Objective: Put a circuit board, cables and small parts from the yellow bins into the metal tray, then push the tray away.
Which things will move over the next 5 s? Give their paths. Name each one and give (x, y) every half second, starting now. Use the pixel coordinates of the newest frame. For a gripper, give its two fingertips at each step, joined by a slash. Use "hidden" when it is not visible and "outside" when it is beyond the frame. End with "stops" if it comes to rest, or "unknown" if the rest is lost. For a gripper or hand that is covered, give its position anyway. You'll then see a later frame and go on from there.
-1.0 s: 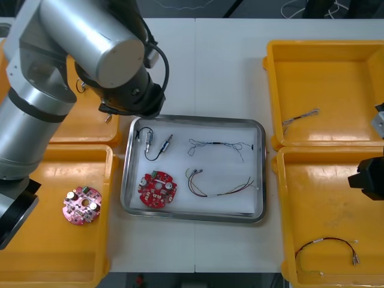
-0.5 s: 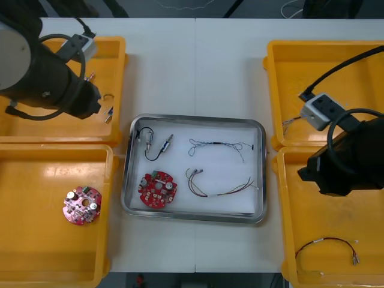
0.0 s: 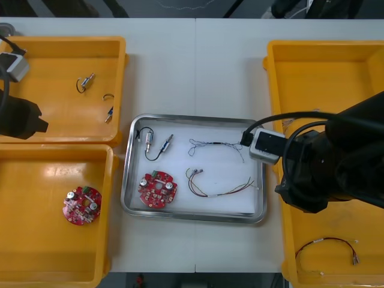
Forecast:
metal tray: (194, 168) (194, 168) (194, 168) (194, 168) (194, 168) (194, 169) (193, 164) (191, 149) (197, 131) (199, 116) (199, 99)
red round circuit board: (157, 190) (157, 190) (157, 190) (157, 190) (157, 190) (158, 190) (157, 188) (155, 174) (160, 155) (162, 139) (163, 122)
thin grey twisted wire: (220, 147) (220, 147) (220, 147) (220, 147) (220, 147) (220, 147) (216, 142) (211, 126) (216, 111) (219, 98) (220, 85)
multicoloured cable with connectors: (218, 185) (218, 185) (218, 185) (218, 185) (218, 185) (218, 185) (218, 179) (215, 161) (219, 143) (221, 129) (222, 113)
small metal cylinder with black wire: (147, 137) (147, 137) (147, 137) (147, 137) (147, 137) (147, 137) (143, 137) (139, 127) (145, 111) (149, 97) (151, 82)
small metal cylinder with black wire: (162, 148) (162, 148) (162, 148) (162, 148) (162, 148) (162, 149) (159, 147) (155, 135) (160, 118) (163, 105) (165, 89)
robot's left gripper: (43, 129)/(21, 125) (21, 152)/outside (12, 164)/outside stops
robot's right gripper: (278, 189)/(285, 164) (231, 198)/(234, 173) (205, 220)/(205, 196) (195, 231)/(194, 209) (189, 229)/(188, 207) (191, 229)/(190, 209) (194, 217)/(193, 211) (192, 196)/(192, 191) (198, 175)/(197, 171) (199, 160)/(199, 155) (200, 142)/(200, 137)

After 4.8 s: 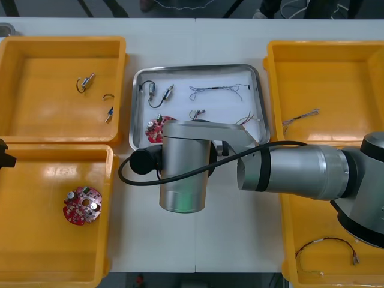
metal tray: (199, 106) (200, 89) (196, 76) (195, 64) (196, 56) (196, 52) stops
red round circuit board: (162, 130) (165, 110) (161, 94) (162, 84) (164, 76) (165, 71) stops
thin grey twisted wire: (219, 91) (221, 75) (219, 65) (218, 55) (218, 46) (217, 39) (217, 38) hidden (217, 38) stops
multicoloured cable with connectors: (221, 121) (223, 103) (220, 89) (218, 79) (218, 71) (217, 66) (217, 65) hidden (217, 65) stops
small metal cylinder with black wire: (149, 89) (154, 71) (154, 56) (154, 46) (155, 38) (154, 33) stops
small metal cylinder with black wire: (164, 96) (168, 78) (167, 65) (167, 54) (167, 46) (166, 41) (166, 40) hidden (166, 40) stops
robot's right gripper: (199, 150)/(199, 145) (200, 129)/(200, 125) (193, 116)/(193, 112) (192, 105)/(192, 101) (193, 95)/(194, 91) (193, 87)/(193, 84) (198, 94)/(201, 76) (201, 109)/(209, 89) (218, 127)/(233, 110) (275, 136)/(296, 130) (322, 160)/(344, 159)

